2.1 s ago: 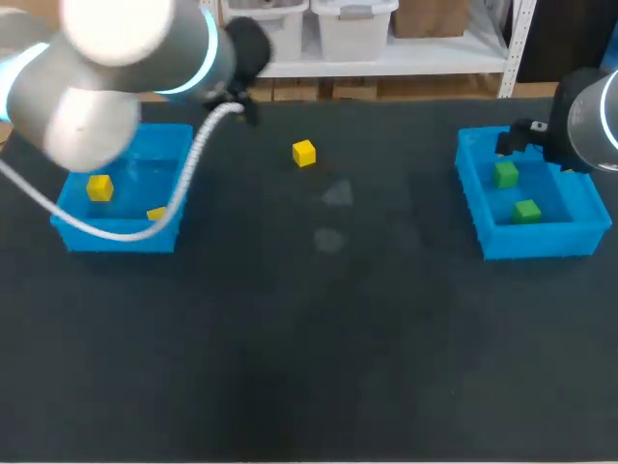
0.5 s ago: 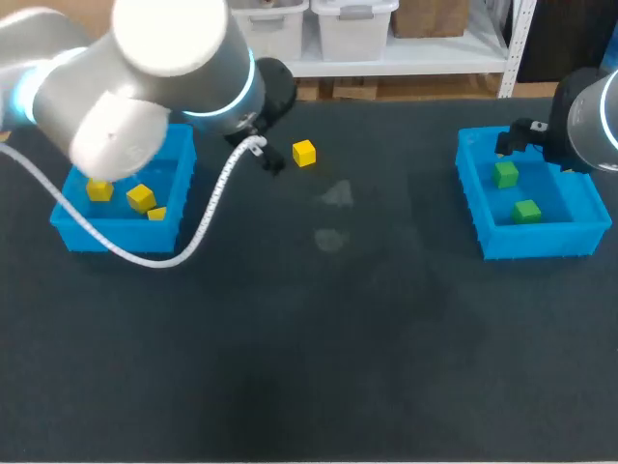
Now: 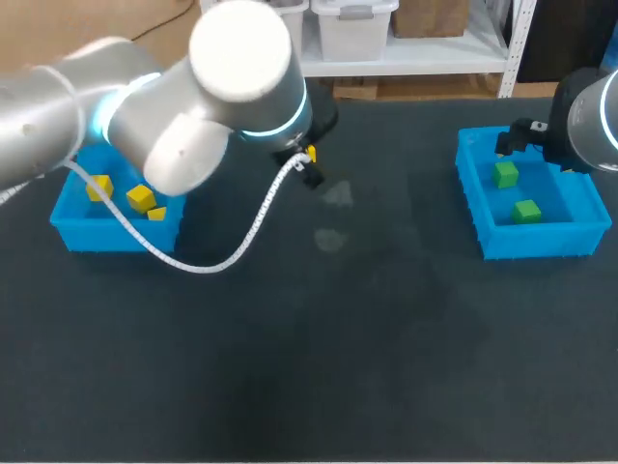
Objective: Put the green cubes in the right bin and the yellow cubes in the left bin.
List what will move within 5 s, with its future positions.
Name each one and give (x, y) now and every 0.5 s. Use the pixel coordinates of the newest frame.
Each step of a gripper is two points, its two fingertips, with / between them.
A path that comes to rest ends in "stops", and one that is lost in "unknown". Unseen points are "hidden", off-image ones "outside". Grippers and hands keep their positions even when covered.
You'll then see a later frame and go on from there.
yellow cube: (304, 153) hidden hidden hidden (304, 153) hidden (298, 151) (289, 150) stops
robot's left gripper: (279, 139)/(311, 179) (281, 145)/(318, 179) (286, 151)/(325, 182) (280, 152)/(321, 182) (257, 134)/(301, 161) (267, 127)/(308, 154) (281, 127)/(317, 152) (293, 137)/(301, 142) (285, 122)/(300, 134) (272, 74)/(310, 106) (267, 78)/(308, 107)

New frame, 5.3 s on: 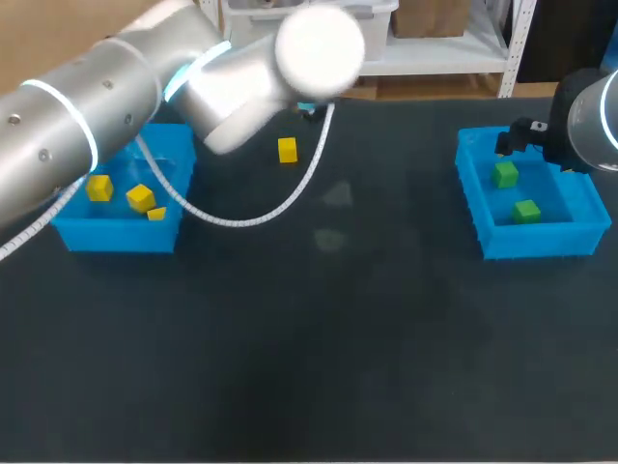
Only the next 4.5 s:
yellow cube: (287, 150) (287, 150) (287, 150) (287, 150) (287, 150) (287, 149) (287, 148) (238, 103) (168, 86) (139, 117)
robot's left gripper: (261, 79)/(301, 110) (258, 62)/(297, 92) (263, 80)/(289, 115) (269, 118)/(291, 151) (265, 124)/(291, 157) (277, 128)/(300, 162) (290, 148)/(295, 161) (245, 81)/(252, 95) (158, 85)/(171, 96) (137, 110)/(151, 119)

